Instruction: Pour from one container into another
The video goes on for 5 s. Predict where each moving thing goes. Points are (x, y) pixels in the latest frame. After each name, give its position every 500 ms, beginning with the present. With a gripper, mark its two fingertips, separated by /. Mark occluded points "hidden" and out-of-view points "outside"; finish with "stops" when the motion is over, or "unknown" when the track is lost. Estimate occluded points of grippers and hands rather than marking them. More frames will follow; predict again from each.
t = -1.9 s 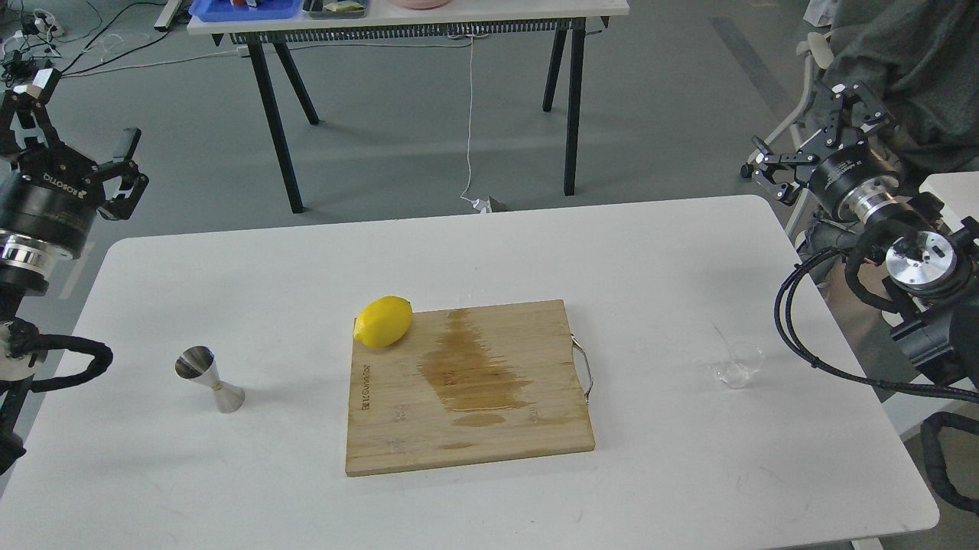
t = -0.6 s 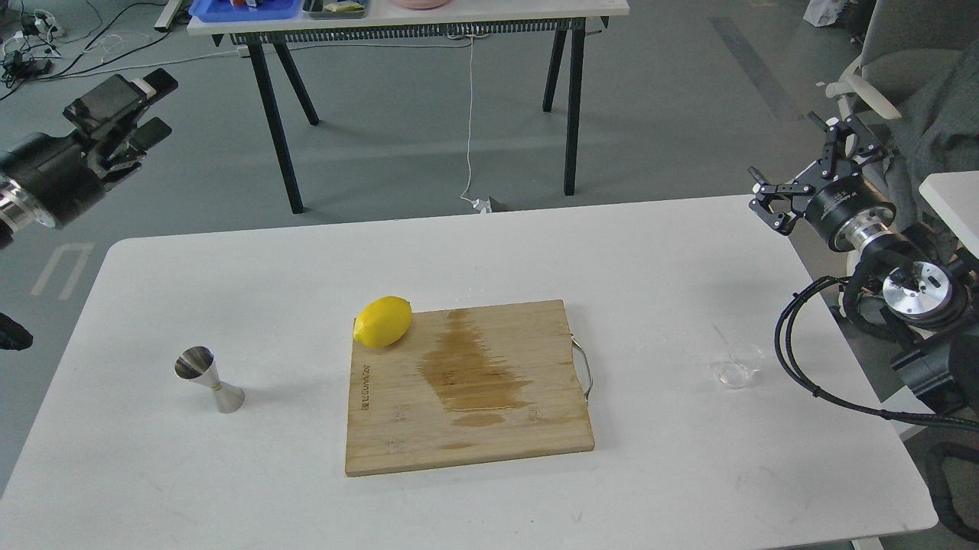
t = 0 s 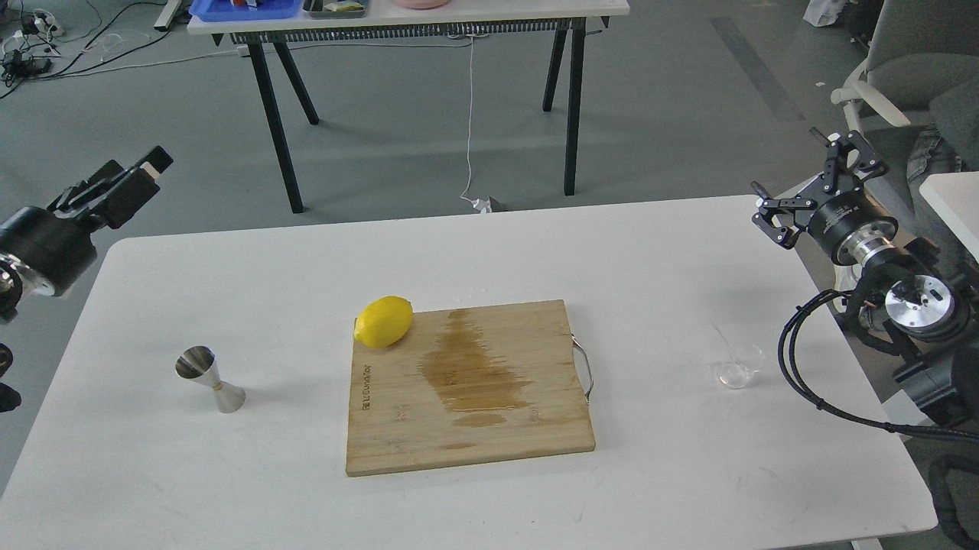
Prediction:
steel jigger: (211, 379) (211, 379) (211, 379) (211, 379) (211, 379) (211, 379) (211, 379) (211, 379) (220, 322) (328, 256) (438, 305)
robot's left gripper: (162, 172)/(118, 183) (138, 281)/(80, 275) (121, 412)/(60, 408) (179, 434)/(122, 436) (223, 416)/(171, 418) (235, 400)/(183, 404) (255, 386)/(207, 389) (230, 376)/(223, 377) (244, 353)/(241, 353) (347, 229)/(344, 228) (480, 312)/(477, 311)
robot's right gripper: (806, 145)/(752, 192) (811, 146)/(758, 193) (811, 150)/(758, 196) (810, 154)/(757, 200) (812, 153)/(759, 199) (815, 152)/(761, 199) (817, 154)/(763, 201) (816, 158)/(763, 205) (820, 160)/(766, 206) (846, 155)/(789, 201) (857, 165)/(800, 211)

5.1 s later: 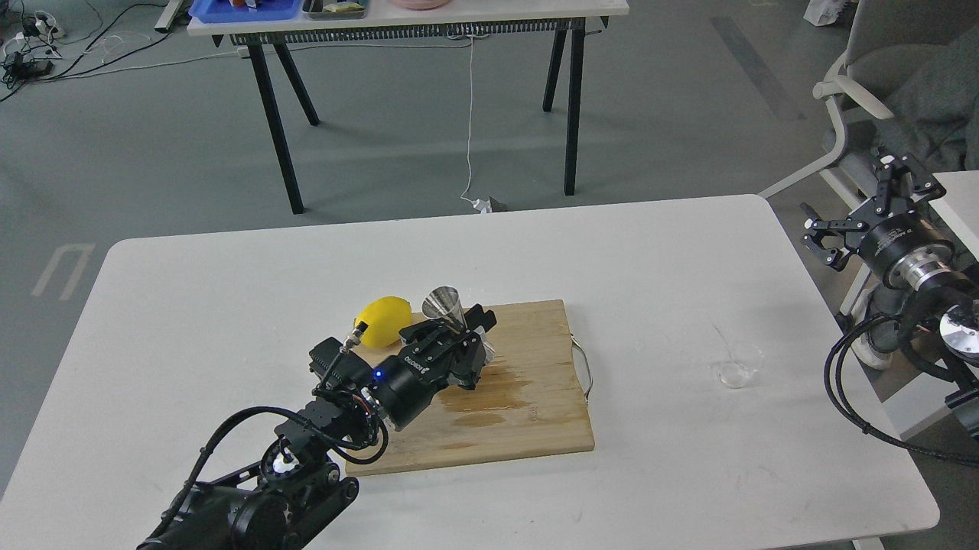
steel jigger: (460, 325) (437, 346) (448, 353) (452, 360) (456, 370) stops
robot's left gripper: (483, 328)/(480, 327) (460, 351)/(453, 348) (471, 353)/(452, 343) (476, 354)/(453, 343) (488, 367)/(446, 346) (486, 381)/(444, 359) (482, 391)/(440, 371) (476, 407)/(434, 388) (464, 408)/(422, 390) (429, 409)/(388, 392) (203, 237)/(169, 252)

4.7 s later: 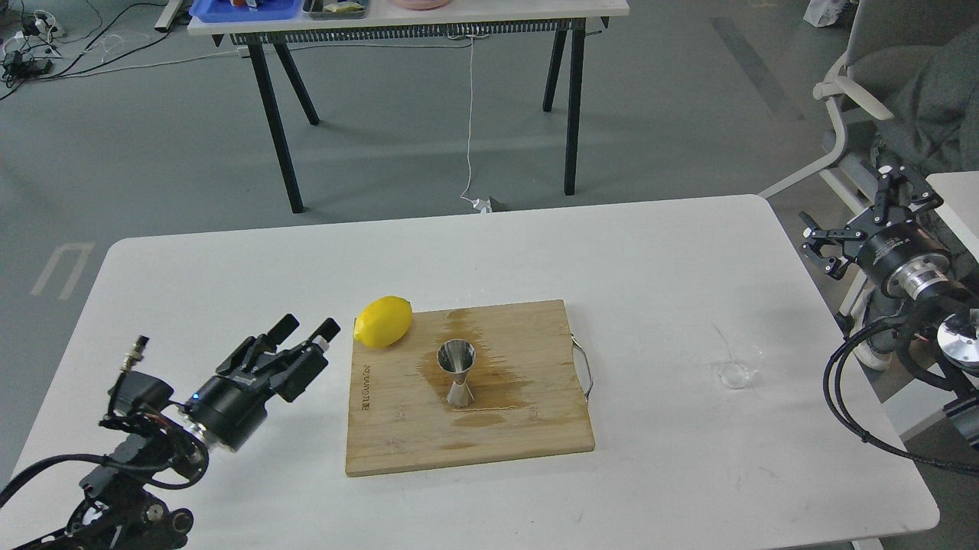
robot's left gripper: (357, 360)/(317, 352) (130, 202)/(123, 240) (74, 177)/(98, 231) outside/(64, 192) (55, 161)/(111, 215) (65, 173)/(118, 226) (73, 180)/(124, 233) (74, 188)/(124, 240) (73, 192)/(123, 245) (75, 198)/(125, 250) (78, 202)/(127, 254)
robot's right gripper: (855, 177)/(799, 222) (852, 175)/(795, 220) (839, 171)/(784, 217) (871, 137)/(796, 162) (900, 209)/(827, 218) (879, 328)/(814, 344) (826, 366)/(770, 390) (780, 368)/(728, 394) (763, 367)/(713, 393) (756, 354)/(707, 378) (745, 357)/(705, 377)

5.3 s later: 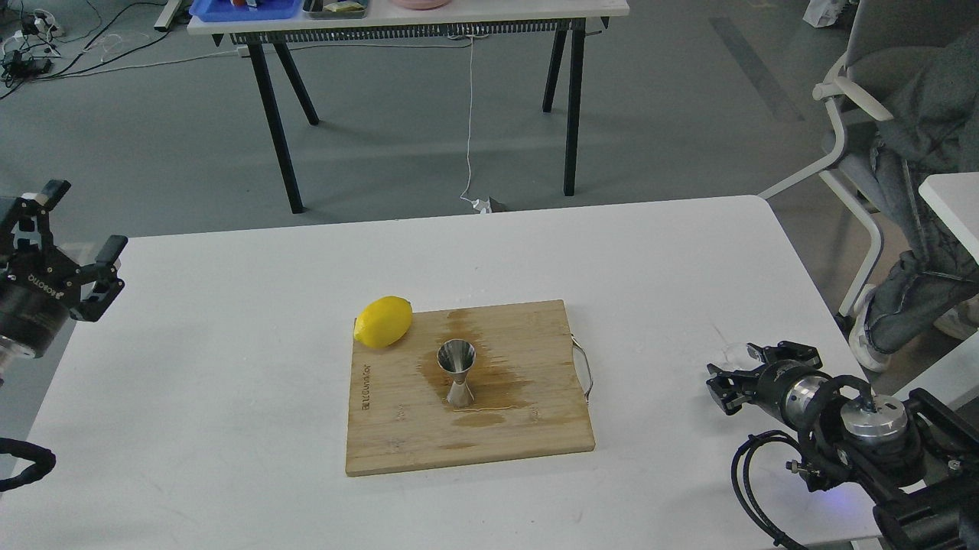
small clear glass cup: (737, 365) (735, 362) (719, 331) (623, 196) (528, 206) (484, 259) (475, 287) (456, 306) (453, 305) (437, 302) (437, 314)
robot's left gripper: (78, 202)/(127, 253) (78, 203)/(127, 254) (75, 207)/(124, 257) (93, 208)/(141, 258) stops
robot's right gripper: (741, 358)/(707, 376) (731, 362)/(707, 375) (719, 331)/(696, 344) (606, 183)/(592, 209) (509, 198)/(507, 228) (475, 247)/(484, 274) (461, 276)/(477, 298) (444, 298)/(464, 316) (439, 303)/(460, 316) (425, 304)/(449, 314) (421, 322)/(445, 330)

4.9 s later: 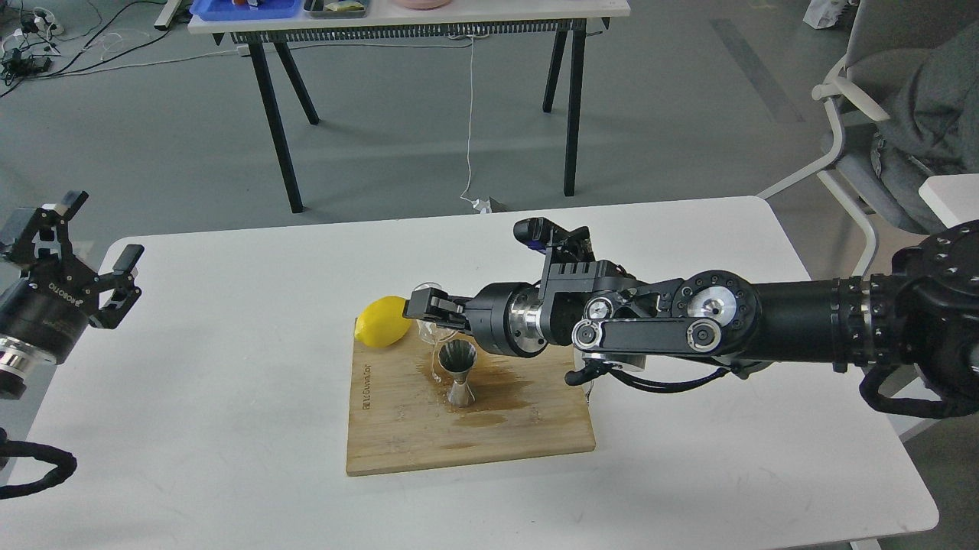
small clear glass cup: (434, 313) (444, 315) (454, 318) (450, 319) (448, 320) (448, 323) (448, 326) (447, 325) (447, 319) (462, 274) (569, 152)
robot's right gripper: (420, 317)/(444, 326) (432, 320)/(456, 328) (442, 323)/(466, 330) (439, 327)/(463, 331) (435, 326)/(459, 328) (439, 334)/(462, 334) (438, 337)/(461, 336) (437, 335)/(459, 333) (438, 333)/(460, 332) (435, 289)/(453, 302) (569, 120)/(552, 146)

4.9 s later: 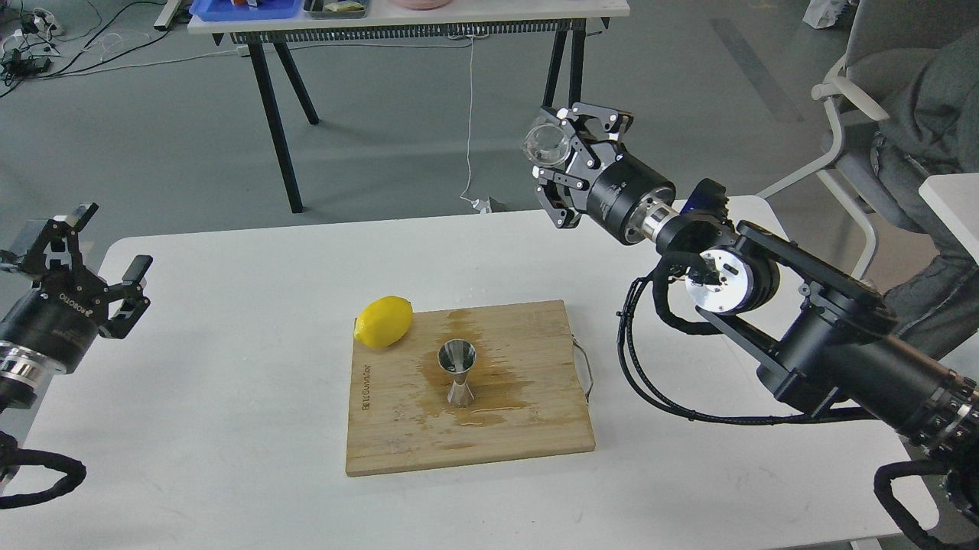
small clear glass cup: (551, 145) (730, 216) (767, 294) (752, 329) (743, 338) (738, 342) stops
robot's left gripper: (105, 224)/(152, 272) (115, 230)/(162, 278) (138, 237)/(181, 285) (139, 238)/(182, 286) (139, 238)/(182, 286) (140, 238)/(183, 286) (140, 238)/(183, 286) (142, 241)/(185, 288) (141, 241)/(184, 288) (136, 207)/(181, 256) (132, 198)/(178, 247)
robot's right gripper: (543, 129)/(530, 157) (769, 181)/(741, 188) (753, 303)/(729, 303) (751, 326)/(726, 326) (741, 332)/(715, 333) (742, 341)/(702, 342) (749, 344)/(694, 345) (750, 333)/(694, 335) (775, 267)/(713, 273) (777, 62)/(707, 118) (822, 138)/(759, 188)

